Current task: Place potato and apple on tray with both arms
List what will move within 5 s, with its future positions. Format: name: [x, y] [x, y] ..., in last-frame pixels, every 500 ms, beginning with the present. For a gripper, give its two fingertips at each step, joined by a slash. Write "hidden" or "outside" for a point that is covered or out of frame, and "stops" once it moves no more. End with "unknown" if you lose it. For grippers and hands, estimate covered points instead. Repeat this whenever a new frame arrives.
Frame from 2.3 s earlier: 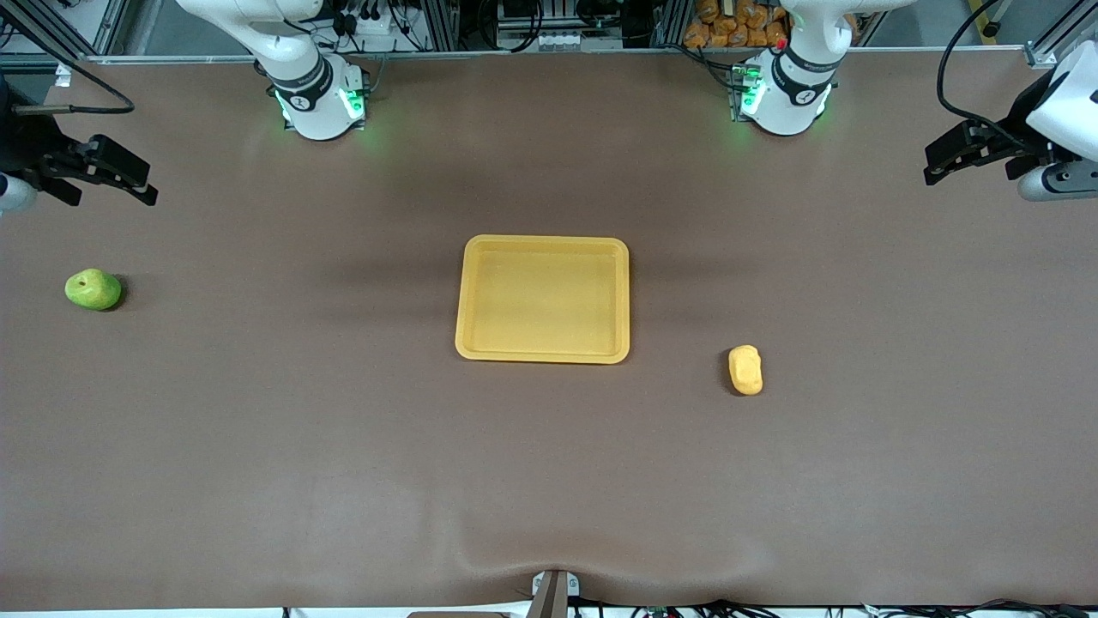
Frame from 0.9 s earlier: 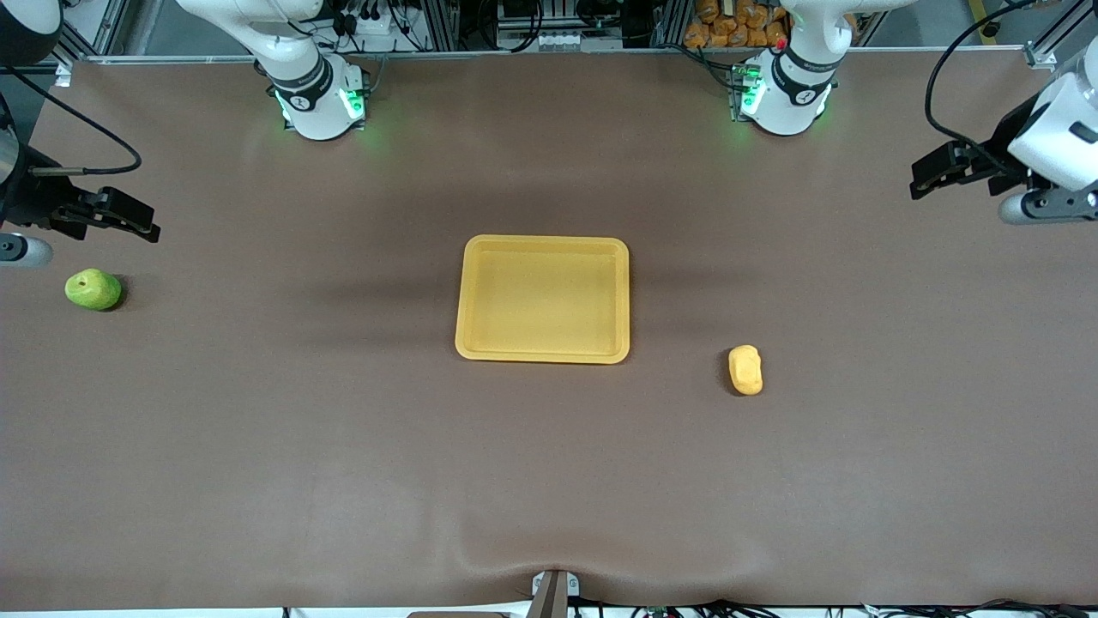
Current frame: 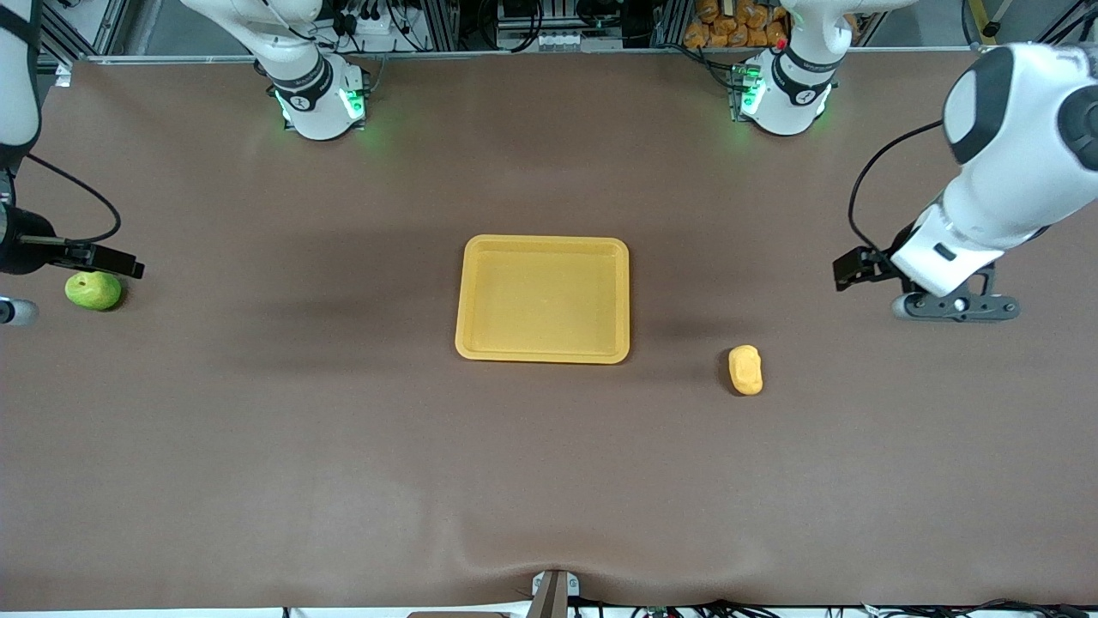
yellow potato: [745, 369] [745, 369] [745, 369] [745, 369] [745, 369] [745, 369] [745, 369] [745, 369] [737, 365] [724, 357] hidden
robot's left gripper: [845, 292]/[907, 292] [806, 339]/[862, 340] [763, 369]/[814, 367] [749, 375]/[796, 373] [742, 379]/[783, 378] [734, 380]/[771, 377] [734, 379]/[765, 377] [738, 380]/[763, 379] [738, 377]/[763, 376] [697, 356]/[723, 358] [649, 325]/[674, 327]
robot's right gripper: [81, 263]/[140, 272] [71, 267]/[124, 281] [58, 264]/[110, 278] [48, 277]/[97, 287] [41, 283]/[91, 292] [42, 285]/[93, 291] [49, 284]/[97, 289] [51, 285]/[97, 287] [55, 283]/[100, 286] [63, 281]/[106, 284] [74, 282]/[110, 285]

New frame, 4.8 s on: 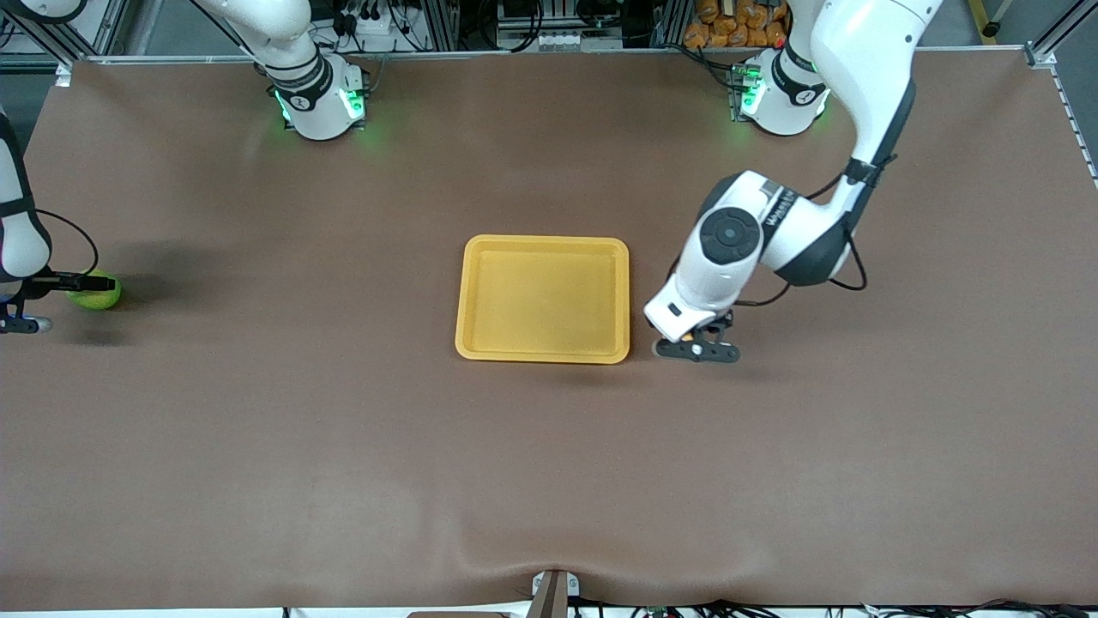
green apple: [93, 288] [95, 287] [99, 284] [103, 283] [116, 281] [133, 287] [166, 291] [219, 293] [267, 290] [321, 286] [378, 283]
robot's left gripper: [668, 335]/[694, 337] [619, 312]/[644, 314] [598, 307]/[623, 309] [596, 309]/[620, 310] [595, 313]/[618, 313] [591, 312]/[619, 312] [583, 319]/[630, 318] [649, 328]/[703, 320] [753, 326]/[814, 314] [843, 283]/[913, 272] [896, 249]/[974, 239]
robot's right gripper: [69, 281]/[111, 284] [75, 283]/[110, 285] [74, 277]/[109, 278] [82, 276]/[117, 278] [94, 270]/[130, 274] [112, 278]/[148, 280] [140, 283]/[178, 285] [199, 286]/[239, 288] [242, 282]/[285, 286] [300, 274]/[343, 281] [356, 272]/[398, 281]

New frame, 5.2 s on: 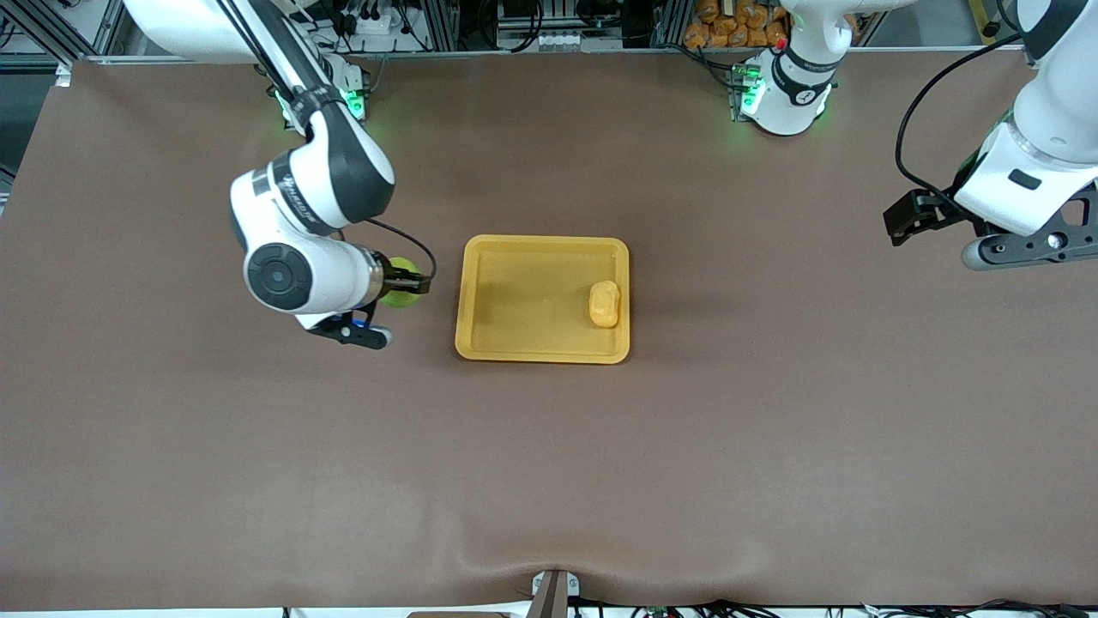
green apple: [398, 282] [434, 287] [466, 292] [476, 294] [486, 295] stops
robot's left gripper: [903, 244]/[982, 234] [920, 237]/[999, 226] [955, 217]/[1034, 208] [936, 194]/[1014, 187] [925, 185]/[1001, 180] stops
robot's right gripper: [377, 270]/[419, 279] [415, 276]/[455, 285] [452, 284]/[489, 294] [468, 285]/[503, 295] [472, 282]/[510, 299] [464, 283]/[505, 302] [432, 293]/[477, 315] [363, 302]/[409, 331] [282, 307]/[329, 337] [203, 286]/[261, 306] [120, 259]/[186, 269]

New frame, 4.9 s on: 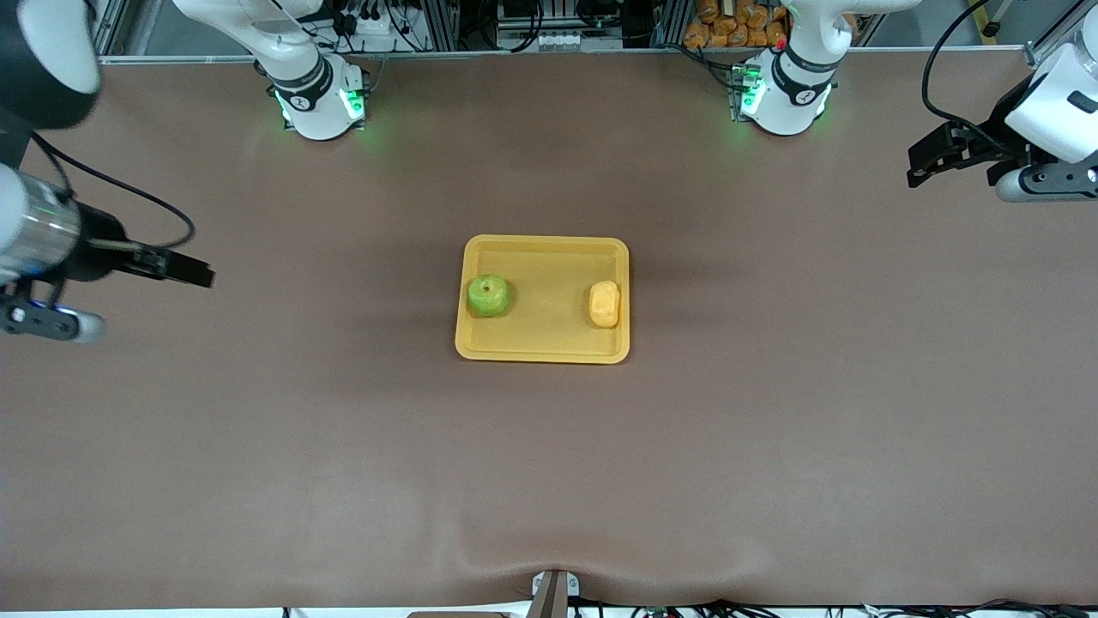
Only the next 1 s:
robot's right gripper: [146, 266]/[210, 279] [78, 224]/[147, 226] [86, 211]/[158, 203]

